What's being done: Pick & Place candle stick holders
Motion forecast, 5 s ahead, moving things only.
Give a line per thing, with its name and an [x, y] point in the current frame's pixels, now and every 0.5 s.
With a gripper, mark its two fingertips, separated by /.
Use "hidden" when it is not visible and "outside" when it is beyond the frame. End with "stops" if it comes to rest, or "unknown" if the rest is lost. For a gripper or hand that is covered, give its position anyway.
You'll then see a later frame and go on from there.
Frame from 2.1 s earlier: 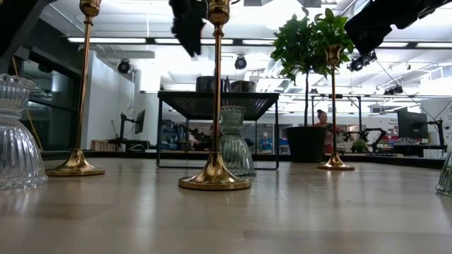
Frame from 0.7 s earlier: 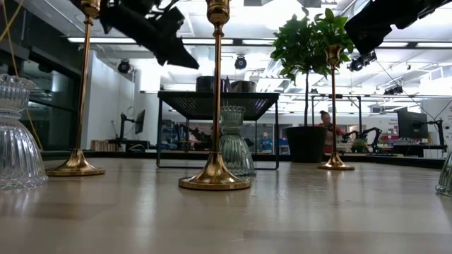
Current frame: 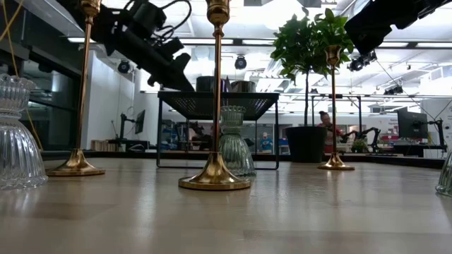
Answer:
robot's left gripper: [193, 90]/[193, 90] [199, 95]/[199, 95] [198, 96]/[198, 96] [198, 93]/[198, 93] [204, 94]/[204, 94] [210, 96]/[210, 96] [207, 97]/[207, 97] [206, 101]/[206, 101] [193, 83]/[193, 83] [143, 67]/[143, 67] [88, 66]/[88, 66]

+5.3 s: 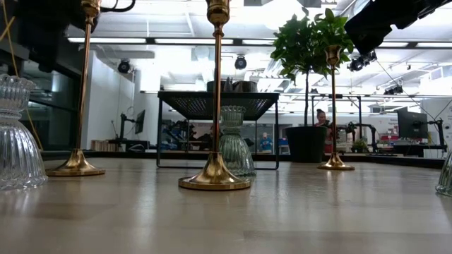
cream patterned mug: hidden hidden hidden hidden hidden hidden hidden hidden hidden [3, 90] [31, 94]
robot's left gripper: [53, 67]/[53, 67] [5, 74]/[7, 73] outside outside outside outside outside outside outside outside [9, 69]/[9, 69]

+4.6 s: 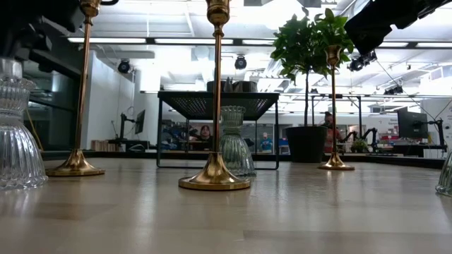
cream patterned mug: [3, 90] [38, 95] [73, 99] [110, 96] [149, 82] [185, 76] [213, 81] [227, 83] [230, 85] [232, 87] [232, 88]
robot's left gripper: outside [19, 71]/[19, 71] [63, 82]/[63, 82] [106, 71]/[106, 71] [148, 57]/[148, 57] [177, 62]/[177, 62] [206, 72]/[206, 72] [220, 77]/[220, 77] [225, 80]/[225, 80] stops

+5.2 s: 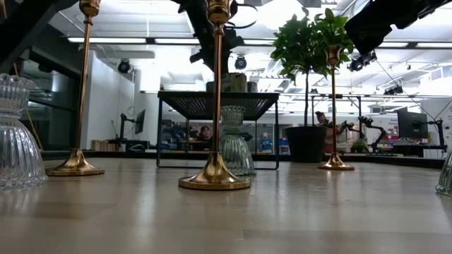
gold candlestick holder: [83, 87] [83, 87] [83, 87] [83, 87] [83, 87] [83, 87] [83, 87] [83, 87] [83, 87] [91, 78] [103, 62]
robot's left gripper: [223, 79]/[225, 79] [222, 72]/[227, 71] [222, 51]/[226, 49] [210, 31]/[210, 26] [150, 25]/[148, 19] [82, 36]/[65, 22] [94, 55]/[66, 37] [101, 52]/[82, 39] [98, 44]/[86, 35] [94, 40]/[93, 39] [98, 39]/[98, 38]

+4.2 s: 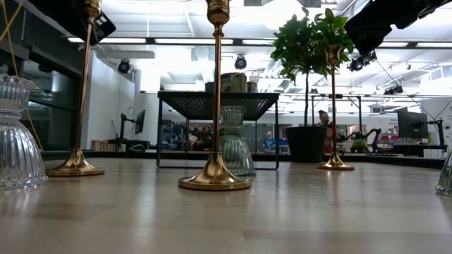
gold candlestick holder: [83, 87] [96, 72] [108, 56] [131, 46] [171, 44] [191, 50] [195, 56] [196, 57] stops
robot's left gripper: [96, 43]/[89, 37] [94, 40]/[93, 40] [111, 24]/[111, 24] [137, 16]/[137, 16] [176, 17]/[176, 17] [194, 32]/[194, 32] [197, 35]/[197, 35] [198, 37]/[198, 37] [198, 37]/[199, 37] [199, 39]/[199, 39] [197, 41]/[199, 40]

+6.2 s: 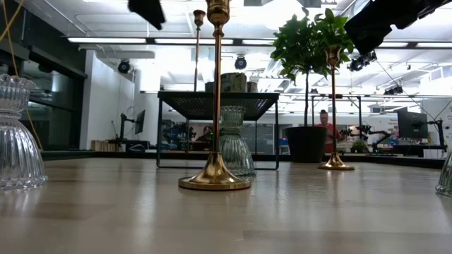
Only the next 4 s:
gold candlestick holder: [216, 92] [216, 92] [216, 92] [216, 92] [216, 92] [216, 92] [216, 92] [216, 92] [233, 61]
robot's left gripper: [161, 29]/[164, 24] [159, 31]/[150, 21] [173, 49]/[151, 39] [212, 55]/[191, 41] [231, 54]/[213, 39] [227, 52]/[218, 42] [232, 43]/[224, 32] [227, 54]/[220, 47] [231, 40]/[231, 39]

